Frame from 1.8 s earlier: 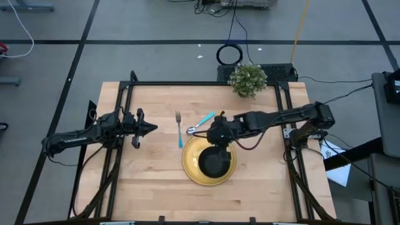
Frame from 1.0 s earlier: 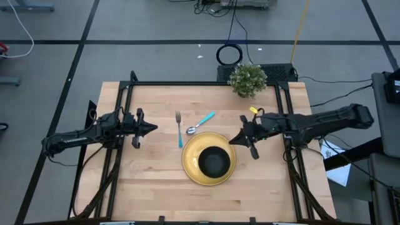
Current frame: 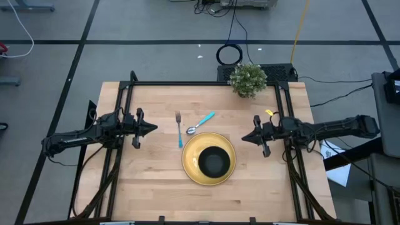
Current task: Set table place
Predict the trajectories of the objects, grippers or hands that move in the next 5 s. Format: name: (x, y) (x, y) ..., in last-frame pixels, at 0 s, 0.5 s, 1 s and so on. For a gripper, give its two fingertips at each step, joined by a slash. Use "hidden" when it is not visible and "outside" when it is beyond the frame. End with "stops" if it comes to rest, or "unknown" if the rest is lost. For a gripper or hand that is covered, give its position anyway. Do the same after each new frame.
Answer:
robot's left gripper: (158, 127)/(158, 127) (158, 126)/(158, 126) (158, 126)/(158, 127) (158, 126)/(158, 127) (157, 125)/(157, 126) (157, 124)/(157, 125) (155, 117)/(155, 117) (151, 108)/(151, 109) (161, 100)/(163, 107) (165, 105)/(170, 110) (170, 118)/(175, 122)

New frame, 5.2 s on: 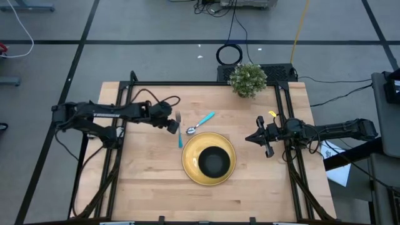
robot's left gripper: (171, 123)/(177, 126) (175, 126)/(180, 130) (174, 126)/(180, 130) (177, 125)/(183, 129) (177, 128)/(183, 132) (177, 128)/(183, 133) (174, 129)/(179, 134) (170, 130)/(175, 135) (167, 131)/(173, 136) (169, 132)/(172, 136) (170, 133)/(171, 134)

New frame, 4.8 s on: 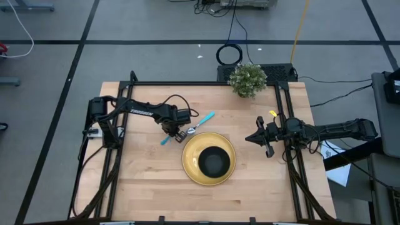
fork with turquoise handle: (174, 131) (174, 125) (180, 117) (182, 116) (179, 114) (173, 109) (167, 105) (155, 101) (152, 104) (157, 119) (158, 133)
robot's left gripper: (170, 134)/(171, 134) (171, 128)/(171, 128) (178, 118)/(178, 118) (181, 117)/(181, 117) (180, 114)/(180, 114) (170, 106)/(170, 106) (165, 105)/(165, 105) (151, 98)/(151, 98) (154, 105)/(154, 106) (159, 125)/(159, 125) (162, 138)/(162, 138)

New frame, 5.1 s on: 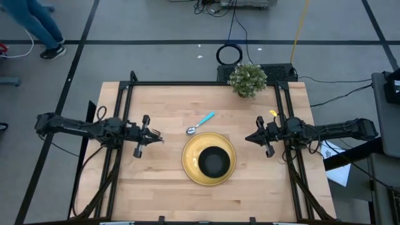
fork with turquoise handle: (159, 136) (159, 136) (157, 136) (161, 144) (164, 148) (169, 156) (173, 159) (180, 155) (193, 153) (189, 149) (189, 150)
robot's left gripper: (162, 139)/(162, 140) (162, 139)/(162, 139) (160, 139)/(160, 140) (164, 147)/(164, 147) (169, 150)/(169, 150) (173, 155)/(173, 155) (177, 165)/(177, 165) (181, 155)/(181, 155) (193, 158)/(193, 158) (188, 152)/(188, 152) (188, 155)/(188, 155)

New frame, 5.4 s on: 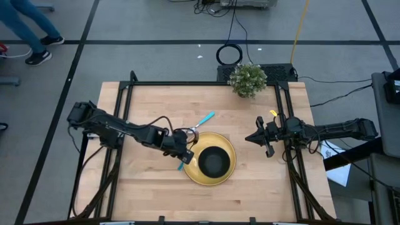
fork with turquoise handle: (189, 151) (191, 151) (192, 152) (192, 152) (195, 152) (199, 154) (201, 156) (200, 156) (199, 156) (196, 155) (196, 155)
robot's left gripper: (188, 154)/(188, 154) (191, 153)/(191, 154) (192, 154)/(192, 154) (190, 153)/(190, 153) (193, 153)/(193, 154) (198, 157)/(198, 157) (198, 158)/(198, 158) (197, 157)/(198, 158) (194, 156)/(198, 159) (188, 149)/(193, 152) (186, 143)/(190, 147)

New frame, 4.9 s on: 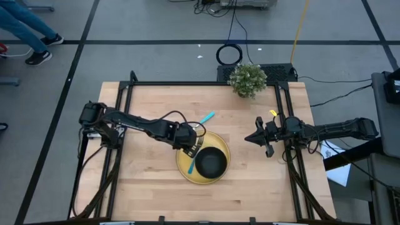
robot's left gripper: (186, 143)/(191, 147) (189, 146)/(189, 146) (189, 126)/(189, 126) (180, 112)/(180, 112) (179, 121)/(179, 121) (179, 129)/(179, 129) (174, 128)/(174, 128) (167, 138)/(167, 138) (165, 139)/(165, 139) (166, 141)/(166, 141) (159, 140)/(159, 140)

